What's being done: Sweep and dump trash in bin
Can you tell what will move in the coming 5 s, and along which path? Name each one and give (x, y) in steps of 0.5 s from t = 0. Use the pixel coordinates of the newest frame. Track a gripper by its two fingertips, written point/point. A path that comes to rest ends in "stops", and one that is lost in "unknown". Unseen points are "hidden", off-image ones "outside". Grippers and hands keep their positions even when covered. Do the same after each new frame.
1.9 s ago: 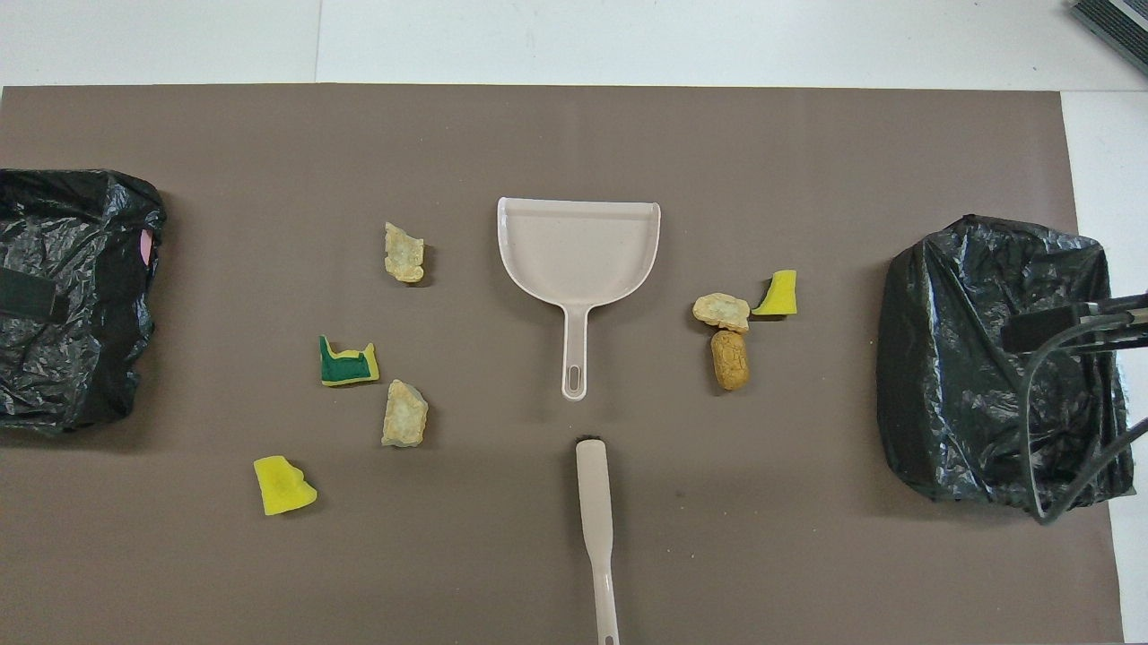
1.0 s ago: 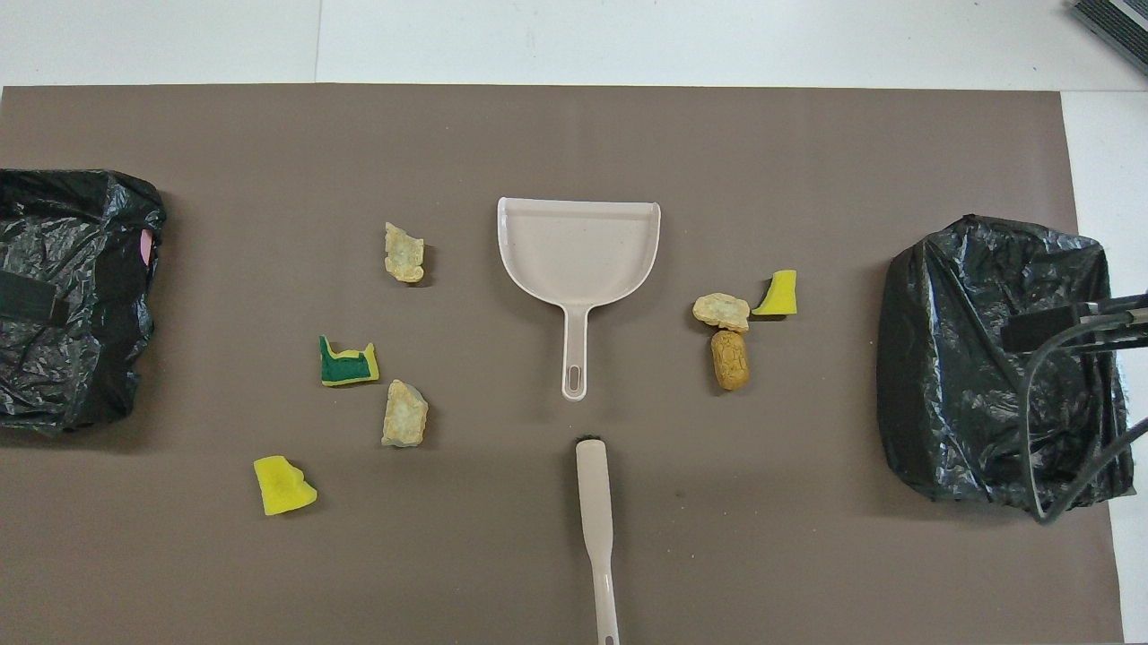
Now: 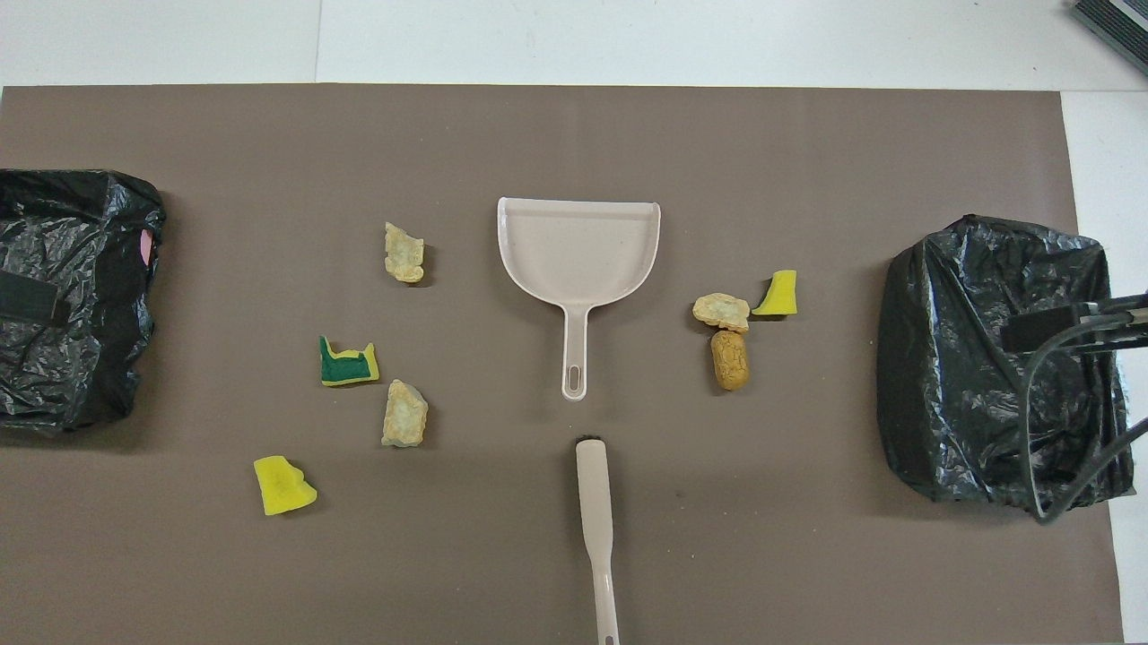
robot's left gripper: (54, 313)/outside (79, 320)/outside (116, 349)/(4, 333) (225, 416)/(121, 395) (384, 458)/(291, 443) (510, 495)/(427, 486) (596, 548)/(525, 542) (622, 566)/(552, 562) (638, 596)/(568, 592) (629, 597)/(575, 595) (609, 593)/(590, 592)
robot's right gripper: (1119, 329)/(1012, 337) (1119, 329)/(1012, 337) (1119, 329)/(1012, 337) (1119, 329)/(1012, 337) (1119, 329)/(1012, 337) (1119, 329)/(1012, 337) (1119, 329)/(1012, 337) (1119, 329)/(1012, 337) (1118, 329)/(1011, 337) (1107, 331)/(1002, 340) (1000, 313)/(909, 326)

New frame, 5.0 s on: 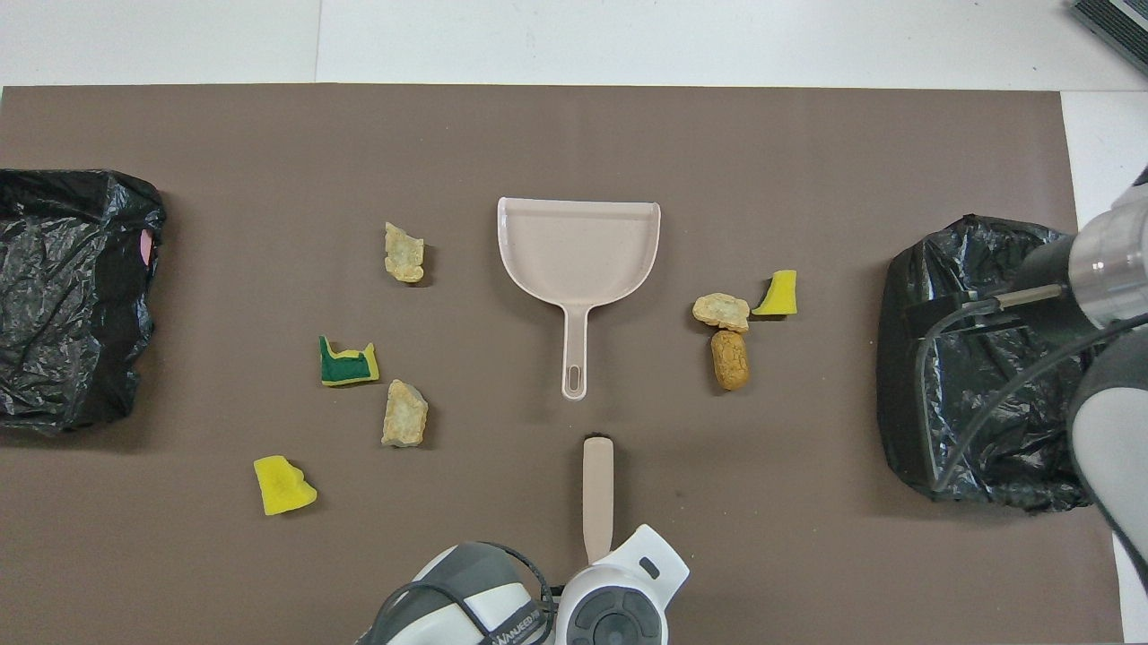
beige dustpan: (578, 265) (578, 265) (578, 265) (578, 265) (578, 265) (578, 267) (589, 269) (594, 285) (603, 301) (601, 338) (590, 373)
beige hand brush: (597, 537) (529, 524) (428, 512) (317, 492) (245, 526) (224, 554) (262, 543) (309, 501) (341, 456) (364, 432) (359, 429)
yellow sponge piece: (283, 486) (283, 486) (283, 486) hidden (283, 486) (283, 486) (287, 482) (320, 442) (361, 402) (397, 382) (409, 378)
green and yellow sponge piece: (348, 364) (348, 364) (348, 364) (348, 364) (348, 364) (348, 364) (348, 364) (348, 364) (372, 344) (400, 331) (412, 327)
robot's left gripper: (610, 593)/(591, 592) (556, 581)/(537, 580) (443, 557)/(421, 559) (333, 528)/(310, 534) (269, 559)/(246, 569) (247, 595)/(225, 609) (297, 572)/(279, 587) (344, 524)/(327, 538) (376, 475)/(358, 486) (387, 474)/(368, 478) (375, 445)/(354, 449)
robot's right gripper: (1004, 315)/(913, 327) (901, 294)/(817, 300) (740, 290)/(665, 286) (644, 308)/(575, 296) (618, 328)/(553, 318) (604, 345)/(562, 340) (595, 346)/(572, 343) (611, 363)/(587, 363) (675, 377)/(650, 387) (703, 375)/(691, 396) (694, 384)/(688, 408)

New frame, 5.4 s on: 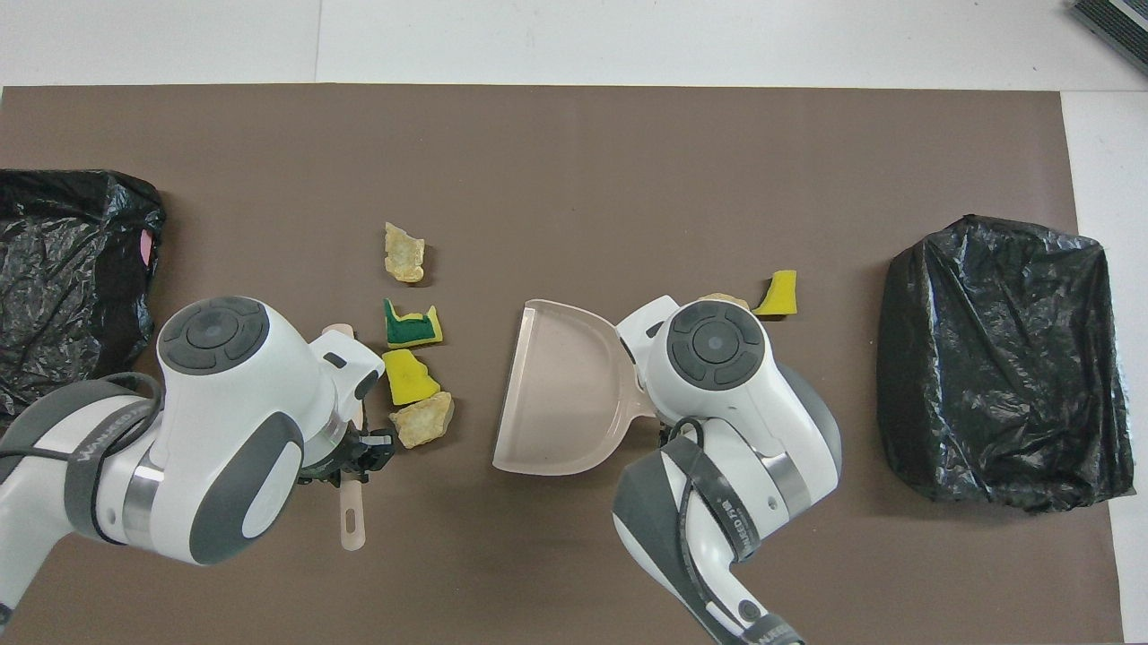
beige dustpan: (581, 392) (566, 405) (561, 407) (563, 407) (565, 407) (565, 407) (565, 406) (564, 401) (545, 370) (530, 362) (528, 374)
beige hand brush: (344, 432) (354, 447) (378, 453) (415, 457) (458, 458) (492, 457) (464, 420) (398, 351) (340, 295) (331, 305) (356, 343)
yellow sponge piece: (409, 378) (409, 378) (411, 377) (442, 376) (501, 375) (572, 371) (573, 370) (574, 364) (559, 335) (547, 328) (546, 340)
pale bread chunk: (422, 419) (422, 419) (424, 419) (448, 422) (502, 426) (574, 432) (574, 431) (573, 425) (554, 395) (539, 387) (537, 400)
robot's left gripper: (363, 471)/(342, 475) (371, 485)/(351, 490) (391, 487)/(371, 492) (432, 495)/(413, 498) (468, 502)/(449, 503) (505, 497)/(486, 497) (487, 472)/(468, 473) (407, 392)/(389, 390) (324, 328)/(305, 324) (324, 346)/(306, 342) (346, 384)/(329, 378)
robot's right gripper: (675, 396)/(670, 419) (657, 411)/(653, 435) (655, 411)/(650, 435) (656, 412)/(651, 435) (658, 411)/(653, 435) (657, 412)/(653, 435) (658, 412)/(653, 435) (659, 411)/(654, 434) (640, 378)/(632, 400) (622, 381)/(614, 402) (619, 389)/(610, 410)

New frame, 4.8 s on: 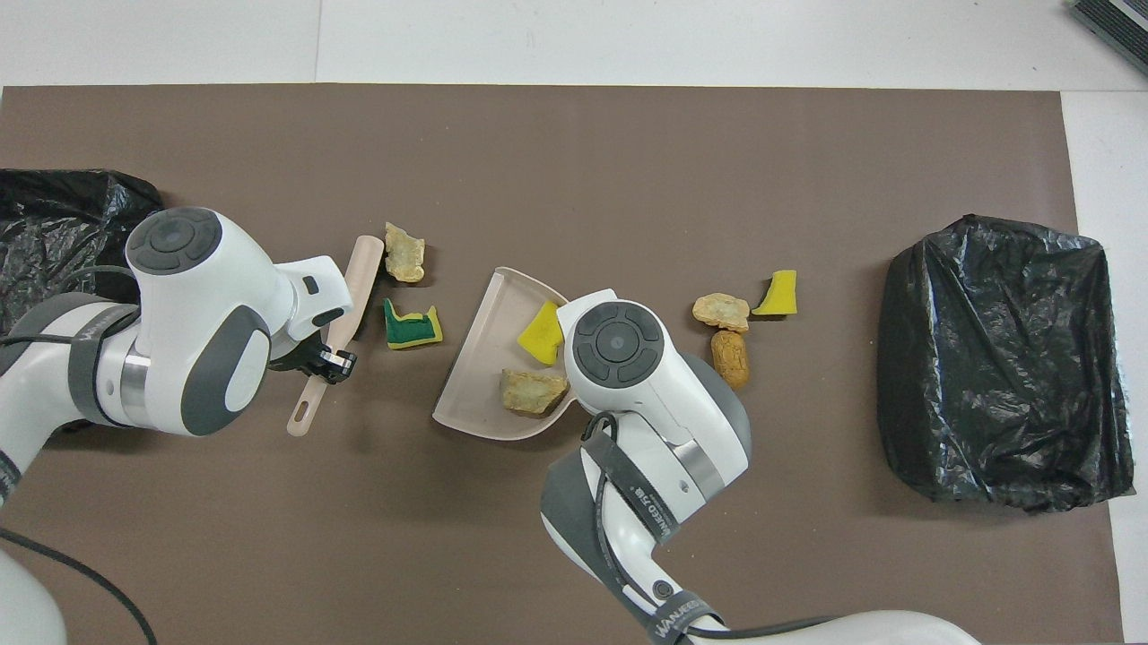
beige dustpan: (524, 367) (537, 389) (545, 407) (545, 407) (543, 403) stops
beige hand brush: (337, 331) (396, 366) (453, 397) (442, 385) (381, 334) (343, 278) (366, 272) (410, 310) (430, 363) (457, 388) (450, 401)
yellow sponge piece: (542, 333) (554, 353) hidden hidden hidden hidden hidden hidden hidden hidden hidden
green and yellow sponge piece: (413, 326) (447, 358) (525, 389) (524, 389) (521, 384) (522, 382) (526, 382) (526, 382) (526, 382) hidden hidden
pale bread chunk: (533, 392) (544, 415) (553, 435) (553, 435) (550, 431) stops
croissant piece: (404, 253) (448, 257) (447, 260) (447, 260) (447, 260) (447, 260) (452, 265) (469, 283) (498, 317) (536, 331) (540, 326)
robot's left gripper: (333, 374)/(316, 369) (392, 409)/(375, 403) (455, 443)/(438, 438) (452, 441)/(435, 436) (376, 378)/(358, 373) (323, 316)/(307, 309) (360, 309)/(345, 302) (394, 348)/(379, 340) (417, 406)/(402, 397) (447, 430)/(432, 421) (445, 445)/(427, 438)
robot's right gripper: (617, 387)/(608, 408) (636, 412)/(628, 433) (643, 432)/(633, 454) stops

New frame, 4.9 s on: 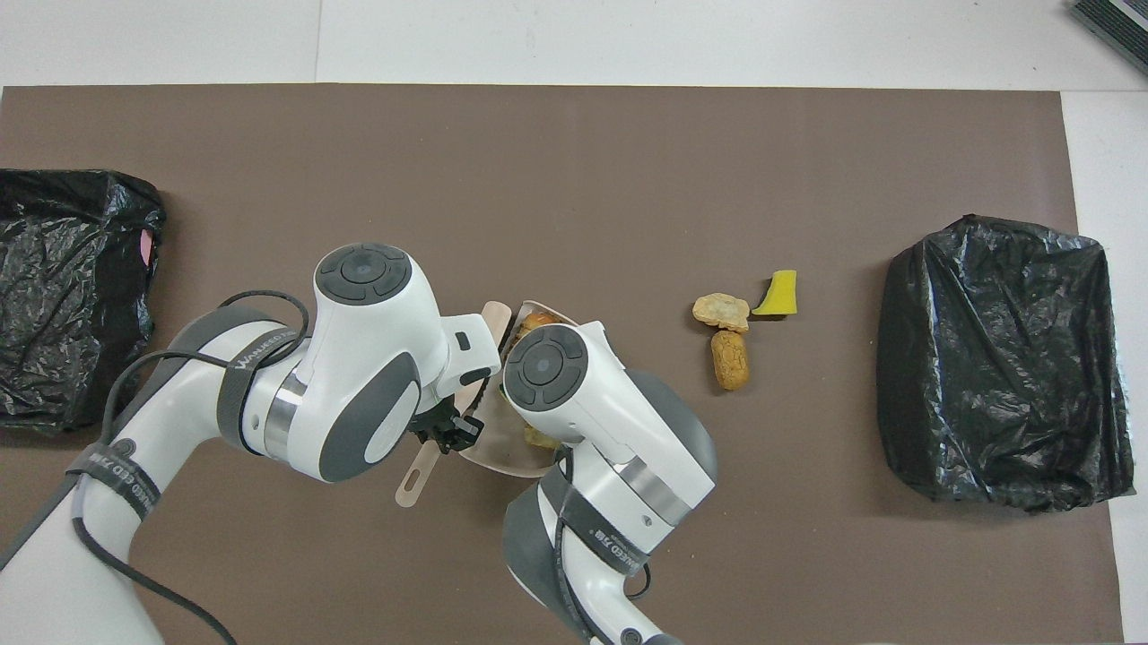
beige dustpan: (545, 401) (568, 376) (665, 330) (799, 283) (987, 287) (1119, 294) (1134, 314) (1114, 326) (1107, 330) (1120, 339) (1124, 340)
beige hand brush: (454, 400) (430, 410) (446, 448) (483, 513) (492, 553) (499, 557) stops
yellow sponge piece: hidden hidden (694, 299) (828, 254) (1003, 251) (1134, 254) (1133, 285) (1093, 300) (1079, 306) (1099, 315) (1081, 323)
green and yellow sponge piece: hidden (545, 360) (641, 322) (772, 281) (949, 290) (1083, 300) (1078, 325) (989, 347) (966, 356) stops
pale bread chunk: (553, 428) (570, 402) (672, 363) (806, 326) (988, 331) (1116, 339) (1113, 360) (1033, 375) (984, 425) (978, 442) (978, 443)
croissant piece: (536, 331) (555, 302) (650, 258) (776, 212) (945, 217) (1077, 230) (1080, 256) (1009, 277) (987, 287) stops
robot's left gripper: (448, 443)/(431, 435) (433, 454)/(412, 451) (455, 477)/(434, 477) (494, 555)/(474, 555) (507, 608)/(487, 608) (511, 614)/(491, 615) (518, 610)/(485, 611) (552, 570)/(481, 572) (482, 445)/(407, 444) (297, 359)/(205, 350) (115, 323)/(4, 317)
robot's right gripper: (641, 427)/(631, 449) (664, 406)/(652, 429) (771, 367)/(758, 391) (924, 327)/(912, 353) (1131, 322)/(1124, 350) outside outside outside outside outside outside

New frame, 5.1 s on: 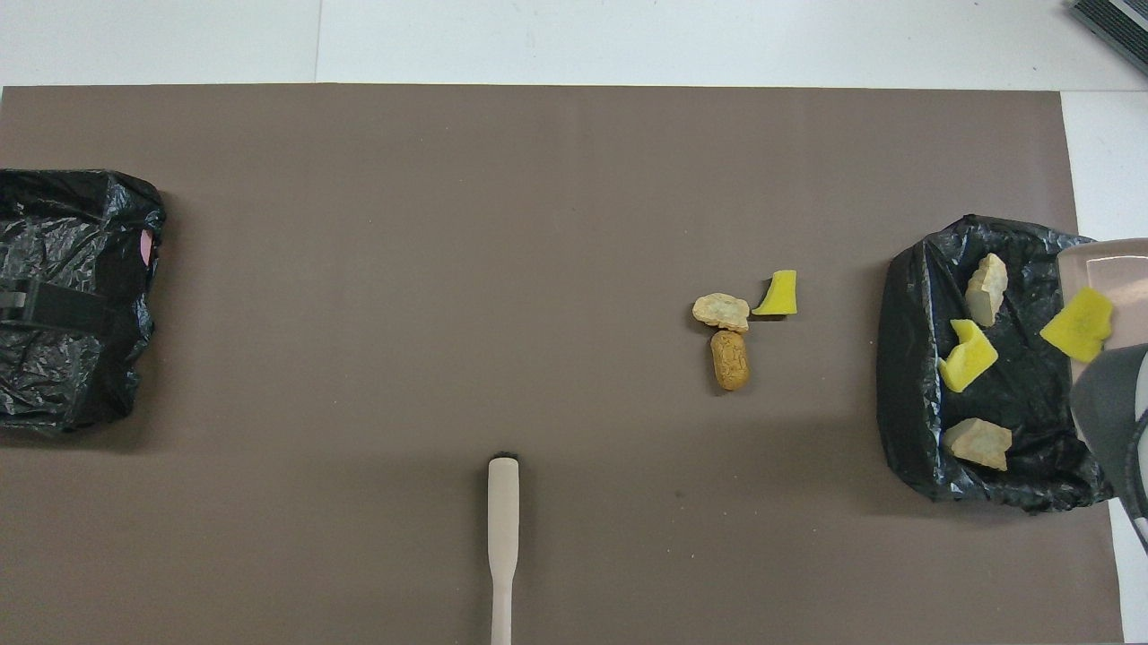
beige dustpan: (1125, 340) (1126, 340) (1073, 318) (896, 279) (738, 257) (618, 254) (541, 271) (516, 276) stops
yellow sponge piece: (1078, 324) (1069, 342) hidden hidden hidden (1067, 346) stops
robot's right gripper: outside outside outside (1048, 337)/(1026, 364) (790, 338)/(764, 354) (660, 357)/(632, 363) (553, 358)/(528, 360) (529, 359)/(506, 360) (536, 353)/(489, 354) (569, 321)/(496, 321) (585, 437)/(506, 443)

